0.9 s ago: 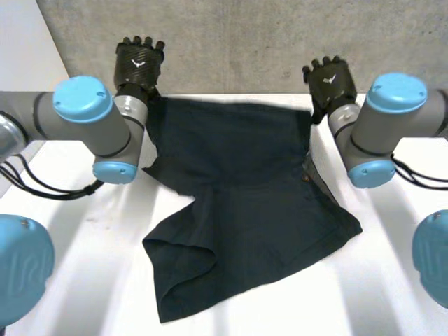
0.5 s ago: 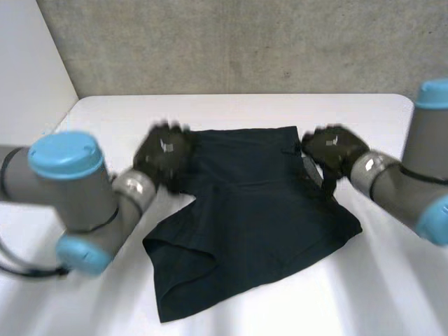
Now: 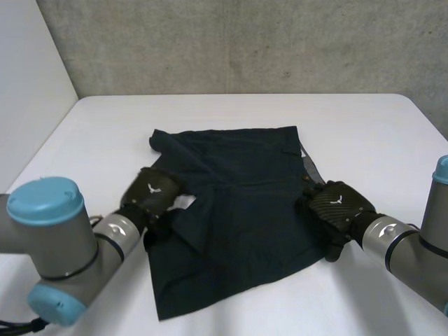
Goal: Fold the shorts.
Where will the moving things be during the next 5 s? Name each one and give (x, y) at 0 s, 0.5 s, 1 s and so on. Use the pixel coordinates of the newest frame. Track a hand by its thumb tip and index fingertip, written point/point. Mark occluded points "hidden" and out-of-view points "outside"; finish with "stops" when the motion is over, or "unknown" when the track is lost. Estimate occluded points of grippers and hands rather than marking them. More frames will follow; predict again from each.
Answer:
dark shorts: (237, 216) (232, 214) (231, 214) (231, 214) (231, 214) (234, 205) (239, 193) (246, 197) (253, 206) (259, 190) (266, 178)
left robot hand: (162, 233)/(183, 183) (132, 209)/(144, 164) (138, 230)/(150, 186) (153, 262)/(167, 218) (168, 293)/(184, 251) (168, 276)/(181, 234) (163, 245)/(173, 204) (165, 224)/(173, 187) (169, 205)/(175, 173) (183, 160)/(189, 133) (203, 145)/(212, 113)
right robot hand: (330, 258)/(304, 197) (336, 254)/(307, 196) (338, 253)/(311, 200) (340, 253)/(314, 207) (343, 252)/(318, 213) (339, 246)/(315, 211) (333, 239)/(311, 206) (340, 227)/(320, 197) (351, 213)/(331, 186) (342, 172)/(327, 145) (339, 153)/(318, 116)

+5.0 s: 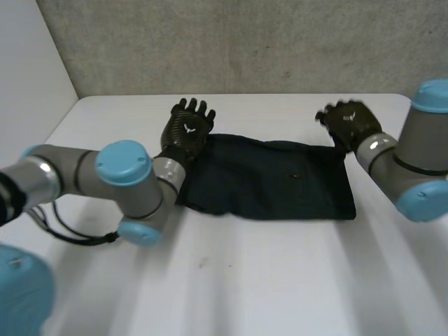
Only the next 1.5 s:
dark shorts: (266, 178) (258, 176) (250, 183) (242, 189)
left robot hand: (203, 145)/(212, 113) (180, 186)/(193, 139) (182, 162)/(195, 103) (183, 139)/(196, 67)
right robot hand: (339, 153)/(318, 116) (344, 208)/(330, 181) (297, 193)/(271, 155) (250, 178)/(213, 130)

